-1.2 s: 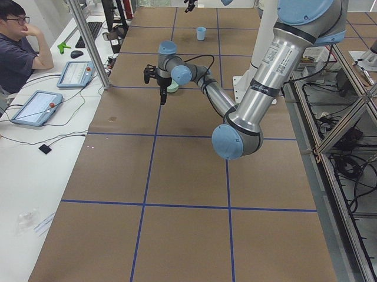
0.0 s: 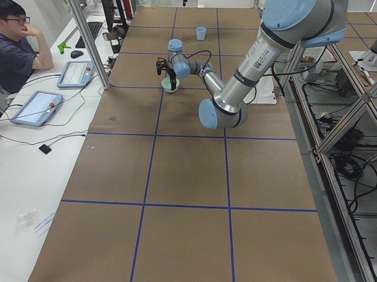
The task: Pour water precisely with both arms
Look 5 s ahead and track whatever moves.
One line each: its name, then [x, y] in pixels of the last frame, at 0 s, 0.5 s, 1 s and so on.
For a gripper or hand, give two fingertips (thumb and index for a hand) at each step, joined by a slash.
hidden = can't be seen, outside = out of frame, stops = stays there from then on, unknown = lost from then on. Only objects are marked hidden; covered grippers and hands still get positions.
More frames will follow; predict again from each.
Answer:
light green bowl: [171, 85] [171, 85] [171, 85] [167, 82] [164, 88] [167, 109] [177, 133] [188, 155] [191, 174] [192, 184] [193, 186]
person's hand: [24, 31]/[25, 25] [32, 32]/[35, 28] [40, 33]/[45, 30] [46, 33]/[53, 33] [53, 37]/[59, 38] [62, 42]/[67, 44] [67, 46]/[72, 48] stops
robot's left gripper: [173, 91]/[171, 80] [173, 94]/[172, 85] [173, 94]/[173, 89] [171, 89]/[171, 89] [161, 86]/[161, 86] [161, 111]/[161, 111] [178, 143]/[178, 143] [191, 165]/[191, 164] [192, 188]/[192, 188] [192, 195]/[192, 194] [192, 197]/[192, 195]

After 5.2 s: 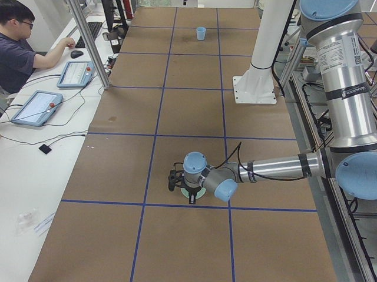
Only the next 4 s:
person's hand: [68, 45]/[74, 48] [69, 45]/[74, 48] [69, 45]/[74, 48] [69, 45]/[74, 47] [68, 44]/[74, 46] [67, 44]/[73, 45] [65, 42]/[72, 42] [62, 39]/[70, 39] [59, 37]/[68, 36]
robot's left gripper: [192, 199]/[192, 193] [182, 195]/[184, 178] [160, 171]/[164, 154] [146, 177]/[153, 160] [150, 208]/[158, 187] [154, 212]/[159, 191] [152, 209]/[157, 187] stops
robot's right gripper: [184, 5]/[182, 0] [184, 5]/[182, 0] [184, 6]/[182, 1] [186, 7]/[184, 2] [187, 7]/[186, 3] [189, 6]/[187, 2] stops

